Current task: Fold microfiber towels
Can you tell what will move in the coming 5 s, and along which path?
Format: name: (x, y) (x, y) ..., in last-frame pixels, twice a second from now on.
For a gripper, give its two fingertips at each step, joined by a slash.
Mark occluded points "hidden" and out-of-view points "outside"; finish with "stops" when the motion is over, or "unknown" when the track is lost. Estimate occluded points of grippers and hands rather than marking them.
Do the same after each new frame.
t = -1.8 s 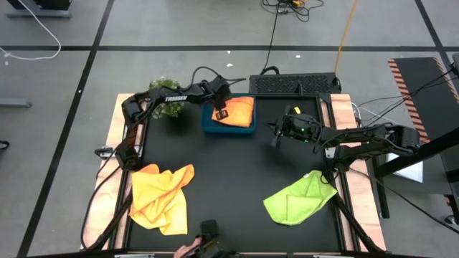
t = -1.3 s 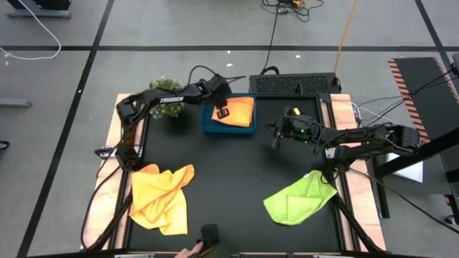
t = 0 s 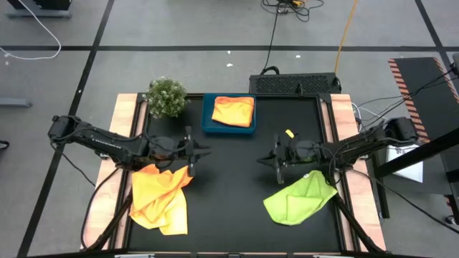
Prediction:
orange microfiber towel: (158, 191) (158, 191) (158, 191) (158, 191) (158, 191) (158, 191) (158, 191) (158, 191) (158, 190) (159, 187) (168, 181)
yellow microfiber towel: (161, 206) (161, 206) (161, 206) (161, 206) (161, 206) (161, 206) (161, 206) (161, 206) (161, 206) (164, 203) (171, 197)
left gripper: (211, 153)/(211, 148) (205, 175)/(205, 169) (201, 186)/(202, 180) (197, 191)/(197, 185) (191, 193)/(191, 187) (184, 194)/(183, 188) (177, 193)/(175, 186) (175, 190)/(174, 186) (174, 186)/(173, 184) (178, 177)/(178, 175) (189, 169)/(189, 166)
right gripper: (256, 161)/(257, 159) (254, 182)/(254, 180) (253, 190)/(253, 188) (250, 192)/(250, 190) (246, 192)/(246, 189) (242, 191)/(242, 189) (242, 191)/(242, 189) (242, 192)/(242, 190) (242, 192)/(242, 190) (239, 189)/(239, 187) (234, 184)/(234, 181)

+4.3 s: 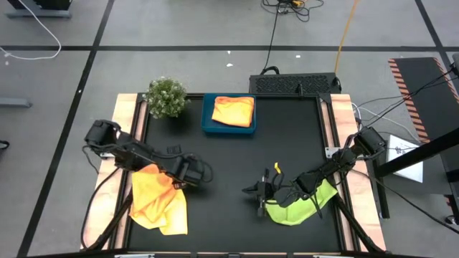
orange microfiber towel: (157, 189) (163, 183) (178, 178) (195, 172) (206, 168) stops
yellow microfiber towel: (161, 206) (169, 199) (171, 196) stops
left gripper: (174, 181)/(174, 179) (184, 172)/(184, 170) (198, 165)/(198, 162) (212, 158)/(212, 156) (221, 154)/(221, 152) (218, 156)/(218, 154) (217, 157)/(217, 155) (216, 159)/(214, 153) (210, 173)/(208, 167) (205, 188)/(202, 180) (203, 186)/(199, 180)
right gripper: (242, 191)/(242, 189) (236, 187)/(236, 184) (232, 180)/(233, 174) (229, 172)/(231, 162) (226, 163)/(229, 151) (224, 156)/(228, 143) (221, 158)/(225, 149) (224, 158)/(225, 156) (224, 156)/(226, 153) stops

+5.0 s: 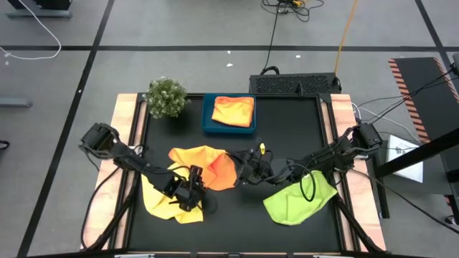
orange microfiber towel: (207, 166) (207, 164) (214, 170) (220, 185) (219, 185) (219, 185) (224, 193) (230, 179) (233, 161) (233, 164) (233, 170)
left gripper: (203, 186)/(199, 180) (202, 178)/(201, 176) (201, 176)/(200, 174) (188, 168)/(188, 166) (186, 165)/(185, 162) (186, 168)/(185, 165) (186, 155)/(186, 153) (197, 145)/(196, 143) (204, 125)/(203, 123) (201, 143)/(200, 141) (195, 164)/(195, 162)
right gripper: (225, 153)/(227, 150) (226, 153)/(227, 150) (238, 158)/(240, 156) (260, 169)/(262, 166) (258, 173)/(260, 170) (258, 179)/(259, 177) (263, 170)/(264, 168) (271, 149)/(273, 147) (273, 133)/(274, 130) (269, 152)/(270, 150) (269, 174)/(270, 172)

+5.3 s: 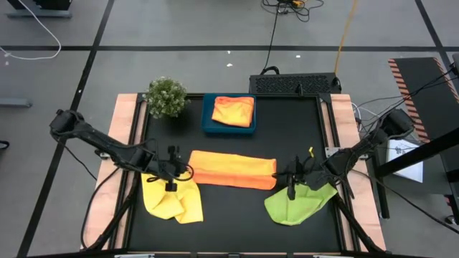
yellow microfiber towel: (171, 193) (171, 193) (171, 193) (171, 193) (171, 193) (171, 193) (171, 193) (171, 193) (169, 191) (166, 189) (163, 186)
left gripper: (192, 170)/(192, 168) (193, 173)/(193, 171) (195, 173)/(195, 168) (199, 166)/(199, 161) (199, 163)/(199, 158) (198, 168)/(198, 163) (199, 176)/(198, 170) (200, 184)/(197, 178) stops
right gripper: (272, 176)/(273, 174) (273, 178)/(274, 176) (272, 180)/(272, 175) (265, 178)/(265, 171) (262, 175)/(263, 168) (261, 172)/(263, 166) (264, 161)/(265, 154) (267, 149)/(268, 143) (264, 153)/(265, 147) (259, 160)/(260, 154) (254, 168)/(256, 161)

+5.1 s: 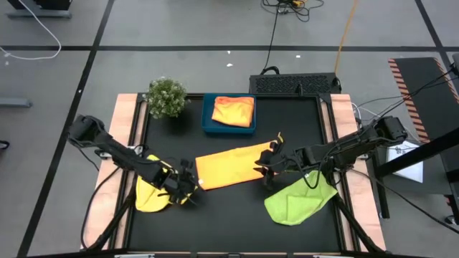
left gripper: (201, 185)/(196, 178) (202, 185)/(197, 179) (199, 185)/(195, 179) (197, 183)/(192, 177) (201, 181)/(196, 175) (205, 178)/(200, 173) (205, 178)/(201, 173) (205, 176)/(202, 173) (207, 175)/(205, 173) (209, 175)/(207, 173) (213, 178)/(211, 176)
right gripper: (253, 169)/(255, 163) (252, 168)/(253, 161) (252, 168)/(253, 161) (252, 168)/(253, 161) (251, 168)/(252, 161) (250, 168)/(251, 161) (250, 168)/(251, 161) (248, 169)/(249, 162) (242, 176)/(242, 169) (234, 187)/(233, 180) (224, 193)/(224, 183)

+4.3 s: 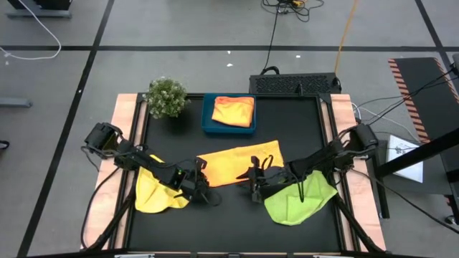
orange microfiber towel: (240, 164) (244, 165) (247, 166) (247, 166) (247, 166) (247, 167) (246, 168) (243, 171) (238, 178) (235, 183) (236, 187)
left gripper: (208, 174)/(206, 172) (211, 177)/(209, 175) (214, 180)/(213, 178) (214, 179)/(213, 177) (214, 179)/(213, 177) (208, 181)/(207, 178) (202, 182)/(200, 180) (198, 187)/(197, 185) (198, 199)/(197, 197) (200, 209)/(199, 207) (208, 214)/(206, 211)
right gripper: (237, 185)/(236, 178) (228, 191)/(228, 182) (218, 196)/(219, 186) (217, 196)/(218, 186) (217, 195)/(218, 186) (219, 192)/(219, 186) (220, 190)/(221, 186) (222, 192)/(223, 190) (225, 202)/(226, 200) (228, 211)/(229, 208) (233, 215)/(234, 211)

